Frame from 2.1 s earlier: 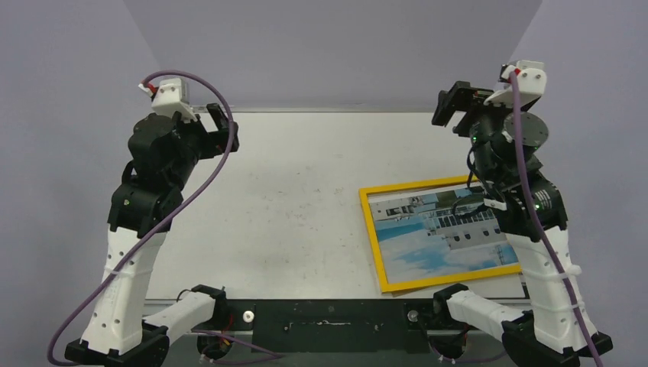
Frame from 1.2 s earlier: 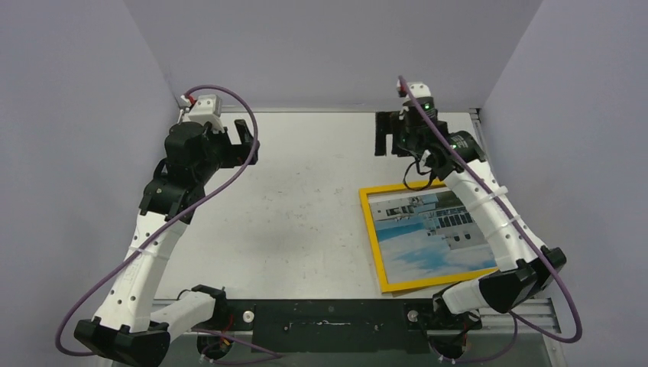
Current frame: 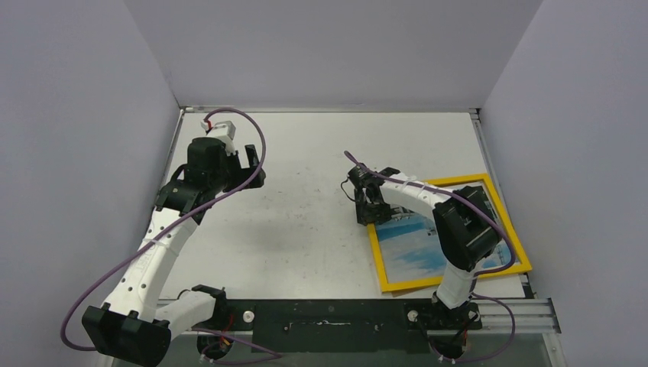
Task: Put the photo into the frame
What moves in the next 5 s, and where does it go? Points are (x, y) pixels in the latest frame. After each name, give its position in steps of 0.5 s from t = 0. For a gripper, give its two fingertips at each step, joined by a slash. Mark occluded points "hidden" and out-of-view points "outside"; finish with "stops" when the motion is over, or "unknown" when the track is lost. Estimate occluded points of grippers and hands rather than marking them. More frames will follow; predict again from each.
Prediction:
yellow picture frame: (440, 230) (441, 219) (441, 209) (439, 199) (421, 196) (382, 199) (377, 203) stops
robot's left gripper: (233, 177)/(265, 173) (234, 179)/(265, 174) (244, 187)/(273, 180) (265, 201)/(288, 192) (260, 207)/(284, 196) (222, 216)/(245, 196) (220, 220)/(243, 199) (224, 221)/(246, 201) (226, 220)/(249, 200) stops
robot's right gripper: (366, 224)/(380, 222) (367, 223)/(374, 222) (366, 208)/(373, 207) (365, 195)/(372, 194) (346, 197)/(353, 195) (312, 216)/(318, 212) (310, 221)/(317, 217) (308, 214)/(325, 208) (377, 179)/(395, 187) (353, 172)/(374, 181) (334, 166)/(355, 174)

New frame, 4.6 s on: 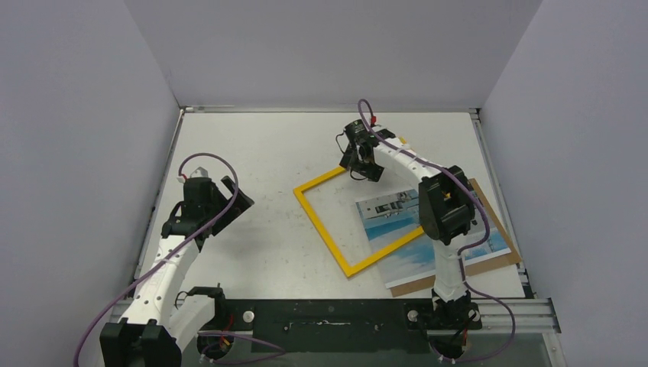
yellow picture frame: (377, 203) (377, 203) (375, 202) (377, 191) (372, 175) (356, 173) (350, 176) (347, 177) (343, 178) stops
robot's left gripper: (229, 220)/(252, 201) (229, 220)/(252, 203) (228, 222)/(252, 205) (228, 222)/(252, 205) (230, 208)/(255, 193) (256, 191)/(275, 180) (285, 191)/(298, 185) (287, 191)/(298, 185) (293, 195)/(297, 193) (291, 195)/(295, 193) (287, 193)/(296, 191)
robot's right gripper: (348, 170)/(369, 179) (332, 167)/(353, 175) (328, 167)/(348, 173) (330, 170)/(338, 173) (323, 164)/(329, 168) (308, 150)/(314, 154) (300, 158)/(307, 162) (297, 160)/(304, 163) (294, 159)/(301, 164) (293, 156)/(304, 163) (289, 158)/(295, 162)

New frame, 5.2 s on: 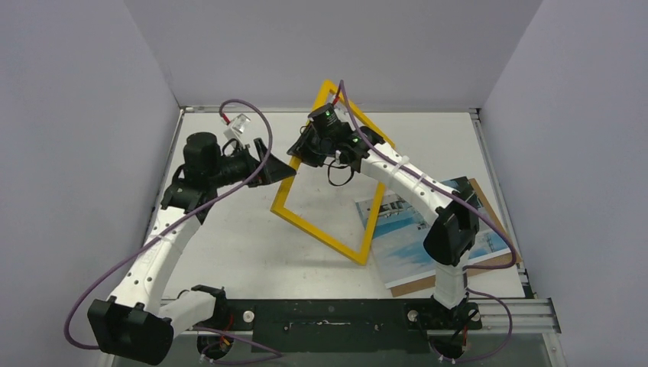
yellow picture frame: (339, 174) (321, 150) (291, 133) (272, 141) (253, 150) (245, 157) (258, 163) (277, 175) (287, 183) (289, 192) (288, 191)
robot's left gripper: (280, 172)/(295, 170) (230, 147)/(252, 137) (229, 179)/(250, 161) (202, 191)/(222, 169) (198, 190)/(219, 168) (196, 190)/(217, 168) (198, 190)/(219, 169) (203, 186)/(224, 166) (211, 193)/(231, 174) (216, 207)/(236, 190) (217, 211)/(237, 196)
robot's right gripper: (289, 153)/(296, 157) (277, 131)/(282, 135) (259, 115)/(262, 120) (236, 129)/(238, 135) (220, 123)/(221, 129) (220, 131)/(222, 137) (259, 132)/(260, 143) (296, 149)/(301, 162) (309, 175)/(322, 184) (321, 194)/(339, 199) (324, 195)/(341, 199)

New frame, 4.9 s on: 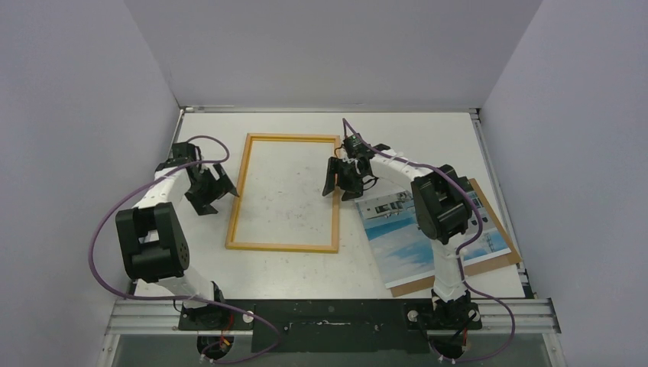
robot's left gripper: (217, 211)/(237, 195) (224, 214)/(240, 202) (229, 217)/(243, 204) (217, 203)/(239, 188) (258, 200)/(282, 191) (290, 215)/(312, 207) (316, 204)/(337, 196) (348, 190)/(365, 186) (351, 198)/(365, 194) (354, 201)/(367, 197) (348, 202)/(368, 198)
robot's right gripper: (324, 195)/(341, 199) (321, 193)/(336, 196) (320, 180)/(338, 183) (367, 164)/(389, 168) (399, 204)/(426, 211) (412, 224)/(441, 236) (405, 228)/(434, 240) (405, 236)/(430, 247) (405, 238)/(428, 249) (404, 242)/(426, 252) (403, 244)/(426, 253)

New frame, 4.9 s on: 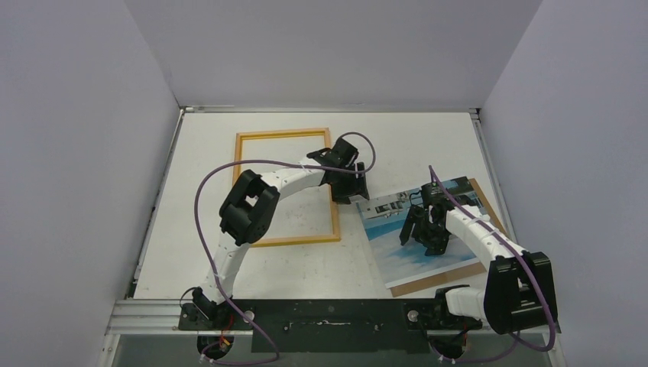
robot's left gripper: (350, 202)/(368, 198) (349, 220)/(370, 216) (356, 242)/(374, 238) (371, 266)/(390, 263) (370, 271)/(388, 267) (372, 271)/(389, 266) (374, 270)/(390, 265) (375, 270)/(391, 264) (372, 266)/(388, 260) (368, 263)/(383, 256) (371, 256)/(387, 249)
robot's right gripper: (403, 244)/(426, 253) (401, 243)/(422, 252) (397, 227)/(417, 238) (394, 212)/(413, 224) (407, 208)/(433, 221) (430, 235)/(458, 256) (453, 246)/(475, 271) (448, 245)/(466, 272) (445, 245)/(462, 273) (443, 246)/(461, 274) (438, 245)/(455, 273)

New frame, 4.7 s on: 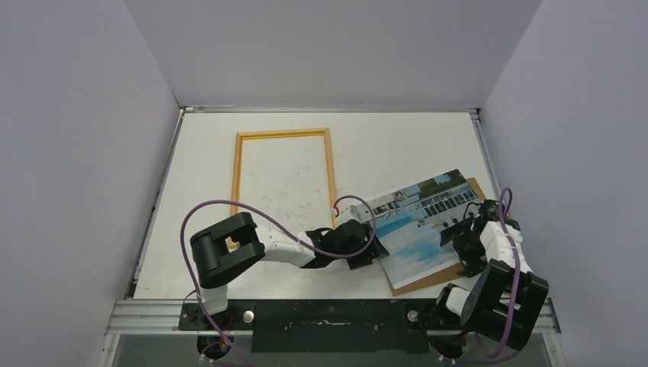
photo of building and sky: (425, 226) (427, 224) (428, 222) (429, 219) (426, 213) stops
robot's left gripper: (372, 261)/(388, 253) (362, 241)/(378, 234) (362, 231)/(377, 224) (358, 216)/(373, 209) (343, 205)/(359, 200) (354, 231)/(372, 228) (342, 268)/(362, 266) (353, 271)/(368, 267) (371, 269)/(383, 265) (375, 270)/(385, 265) (368, 268)/(379, 263)
robot's right gripper: (441, 245)/(458, 273) (434, 243)/(450, 271) (429, 240)/(447, 267) (417, 238)/(437, 262) (402, 228)/(427, 247) (405, 246)/(435, 260) (393, 261)/(424, 272) (378, 257)/(407, 268) (384, 246)/(413, 257) (406, 255)/(436, 270) (396, 257)/(425, 271)

